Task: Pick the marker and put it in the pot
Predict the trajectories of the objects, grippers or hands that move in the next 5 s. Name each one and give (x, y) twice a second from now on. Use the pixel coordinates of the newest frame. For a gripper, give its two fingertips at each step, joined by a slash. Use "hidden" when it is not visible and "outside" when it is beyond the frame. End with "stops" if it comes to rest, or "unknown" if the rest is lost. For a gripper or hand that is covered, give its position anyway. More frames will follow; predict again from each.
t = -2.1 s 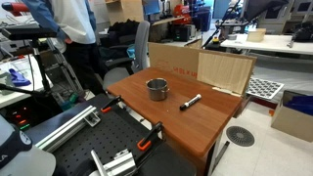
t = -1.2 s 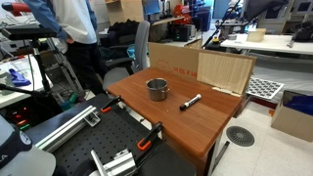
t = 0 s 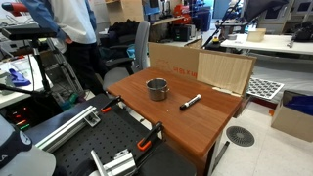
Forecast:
black and white marker: (190, 102) (190, 102) (190, 102) (190, 102) (190, 102) (190, 102) (190, 102) (192, 103) (194, 105) (197, 96) (192, 85)
gripper: outside/(157, 7) (188, 38)/(164, 33) (192, 64)/(171, 55) (197, 78)/(179, 69) (201, 91)/(186, 82) (205, 100)/(191, 91) (206, 104)/(192, 95) (205, 106)/(196, 101) (205, 105)/(201, 103) (207, 101)/(203, 99) (207, 79)/(203, 77)

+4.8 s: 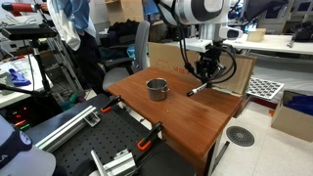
black and white marker: (199, 89) (183, 79) (165, 78) (158, 76) (159, 77) (161, 79) (161, 80) (162, 80) (162, 80) (161, 82) (159, 85)
gripper: (209, 88)/(205, 86) (194, 74)/(190, 72) (174, 72)/(170, 71) (167, 69)/(163, 67) (167, 72)/(163, 70) (168, 73)/(165, 72) (168, 73)/(165, 71) (168, 70)/(165, 68) (170, 72)/(166, 71) (174, 74)/(168, 71) (177, 73)/(165, 67)

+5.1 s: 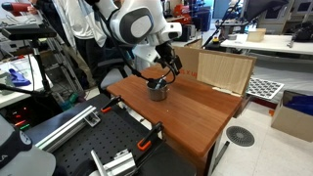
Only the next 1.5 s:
gripper: (177, 74)/(165, 67) (176, 73)/(164, 67) (172, 64)/(160, 58) (171, 64)/(159, 58)

